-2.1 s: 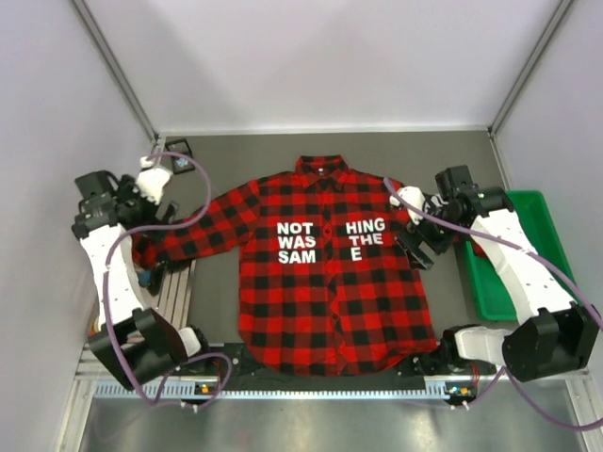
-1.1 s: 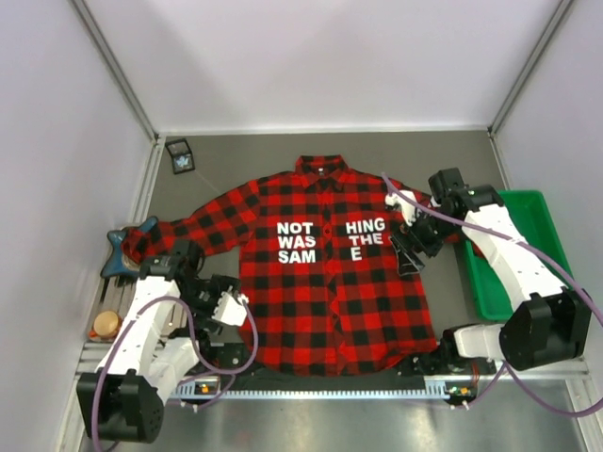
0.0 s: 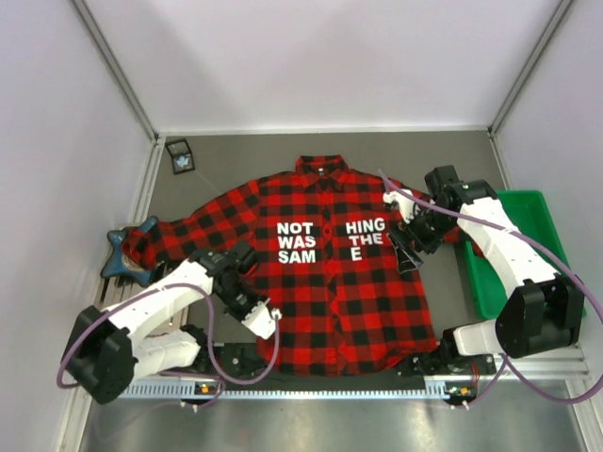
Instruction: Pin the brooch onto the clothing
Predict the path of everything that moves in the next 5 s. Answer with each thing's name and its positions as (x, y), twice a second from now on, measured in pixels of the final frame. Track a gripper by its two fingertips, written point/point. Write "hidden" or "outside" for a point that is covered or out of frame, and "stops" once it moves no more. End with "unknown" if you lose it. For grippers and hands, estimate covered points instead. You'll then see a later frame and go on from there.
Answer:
robot's left gripper: (258, 321)/(258, 321) (304, 284)/(301, 295) (286, 283)/(279, 304) (315, 303)/(304, 319) (314, 308)/(310, 313) (267, 333)/(267, 333) (265, 326)/(238, 347) (278, 258)/(276, 295) (246, 187)/(274, 201) (196, 172)/(220, 165) (177, 157)/(189, 154)
robot's right gripper: (399, 269)/(414, 251) (399, 270)/(414, 252) (400, 270)/(415, 251) (400, 273)/(415, 255) (402, 276)/(416, 258) (403, 276)/(417, 258) (404, 274)/(418, 255) (403, 245)/(422, 222) (412, 211)/(440, 186) (406, 218)/(431, 198) (399, 222)/(423, 205)

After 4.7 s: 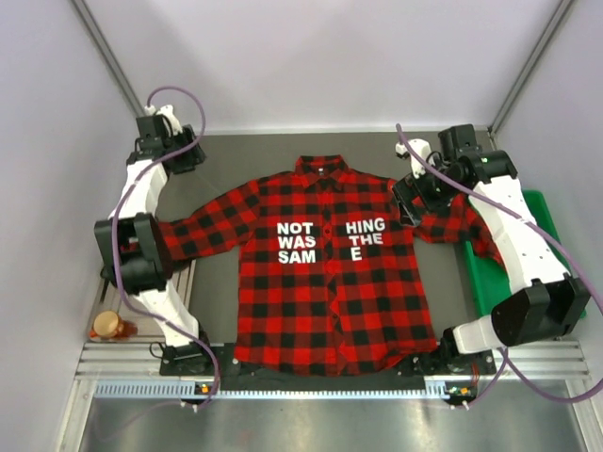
leaf-shaped brooch: hidden (182, 162) hidden hidden hidden hidden hidden hidden hidden (309, 199) (322, 213)
robot's left gripper: (189, 161)/(205, 156) (177, 157)/(189, 154) (174, 154)/(185, 152) (172, 160)/(186, 156) (172, 162)/(186, 159) (175, 162)/(186, 160) (173, 165)/(184, 163) (172, 159)/(183, 158) (230, 168)/(240, 170) (305, 189)/(311, 202) (326, 204)/(328, 219)
robot's right gripper: (402, 220)/(426, 202) (399, 223)/(424, 206) (400, 228)/(423, 212) (398, 225)/(421, 210) (398, 224)/(422, 208) (399, 224)/(422, 208) (399, 224)/(422, 208) (396, 220)/(418, 204) (374, 195)/(394, 182) (356, 187)/(367, 181) (335, 210)/(341, 207)

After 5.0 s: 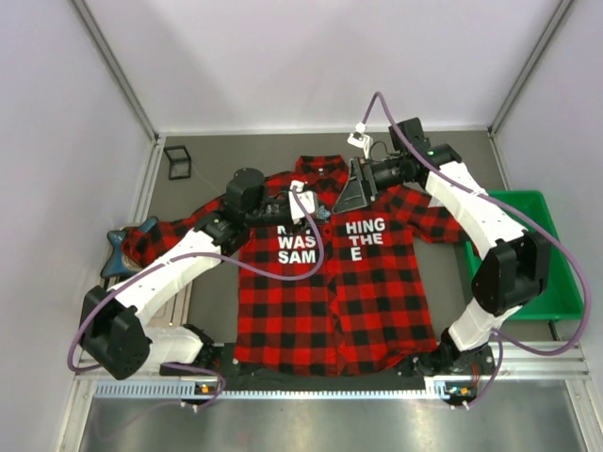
leaf-shaped brooch: (323, 214) (323, 213) (323, 213) (345, 190) (354, 205) (353, 221) (347, 228) (343, 234) (343, 235) (343, 235) (333, 222)
robot's left gripper: (326, 204)/(328, 219) (327, 204)/(330, 219) (328, 203)/(331, 218) (298, 187)/(314, 219) (305, 174)/(314, 184) (326, 203)/(326, 204) (337, 221)/(335, 222) (340, 226)/(339, 227) (341, 228)/(340, 228) (342, 230)/(342, 230) (329, 214)/(329, 214)
robot's right gripper: (333, 211)/(339, 208) (326, 213)/(330, 210) (325, 213)/(325, 213) (347, 189)/(347, 189) (367, 212)/(367, 212) (355, 229)/(355, 229) (350, 236)/(350, 236) (348, 235)/(348, 235) (348, 236)/(348, 236) (347, 235)/(347, 235) (361, 226)/(363, 205)

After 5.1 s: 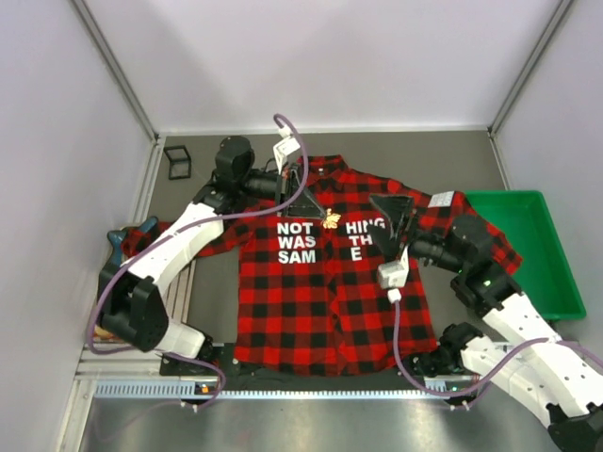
leaf-shaped brooch: (331, 219) (333, 212) (336, 205) (336, 201) stops
robot's left gripper: (327, 214)/(327, 214) (326, 211)/(326, 211) (330, 201)/(330, 201) (331, 196)/(331, 196) (333, 195)/(333, 195) (333, 195)/(333, 195) (334, 195)/(334, 195) (335, 199)/(335, 199) (337, 201)/(337, 201) (336, 200)/(336, 200) (336, 196)/(336, 196)
robot's right gripper: (367, 224)/(370, 197) (354, 221)/(360, 188) (342, 208)/(346, 194) (339, 197)/(341, 192) (337, 195)/(339, 192) (337, 195)/(338, 192) (337, 195)/(337, 194) (337, 199)/(337, 199) (339, 203)/(340, 200) (347, 204)/(352, 189) (336, 208)/(339, 195)

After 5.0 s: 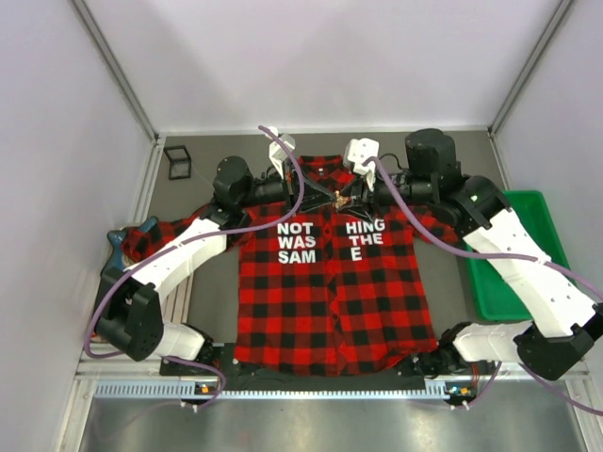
leaf-shaped brooch: (340, 201) (338, 199) (338, 197) (336, 195) (333, 192) (332, 194) (326, 186) (322, 188) (323, 198) (323, 200) (323, 195)
robot's left gripper: (336, 196)/(336, 196) (336, 195)/(336, 195) (335, 193)/(335, 193) (330, 188)/(330, 188) (327, 189)/(327, 189) (327, 192)/(327, 192) (320, 184)/(320, 184) (317, 186)/(317, 186) (319, 197)/(319, 197) (318, 197)/(318, 197) (315, 190)/(315, 190)
robot's right gripper: (336, 207)/(339, 195) (337, 201)/(338, 197) (339, 196)/(339, 196) (346, 192)/(346, 192) (342, 200)/(348, 185) (330, 205)/(333, 191) (340, 203)/(341, 199) (339, 194)/(348, 171) (325, 196)/(330, 178) (325, 196)/(328, 184) (334, 196)/(336, 187)

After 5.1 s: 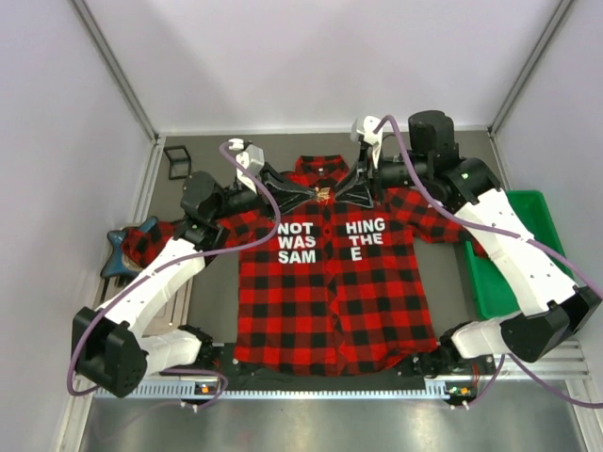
leaf-shaped brooch: (323, 194) (324, 200) (325, 202) (324, 204) (321, 212) (317, 219) (317, 218) (314, 209) (305, 194) (303, 192) (302, 188)
robot's left gripper: (315, 191)/(315, 191) (316, 197)/(316, 197) (318, 199)/(318, 199) (318, 197)/(318, 199) (296, 190)/(299, 212) (309, 208)/(310, 225) (312, 214)/(312, 219) (308, 208)/(308, 208) (300, 194)/(300, 194) (302, 194)/(302, 194) (297, 190)/(297, 190)
robot's right gripper: (334, 195)/(335, 189) (332, 201)/(333, 194) (330, 198)/(330, 194) (327, 196)/(327, 196) (324, 210)/(324, 210) (319, 213)/(319, 213) (317, 213)/(317, 213) (318, 213)/(321, 190) (307, 192)/(321, 169) (304, 190)/(316, 171) (321, 191)/(330, 176)

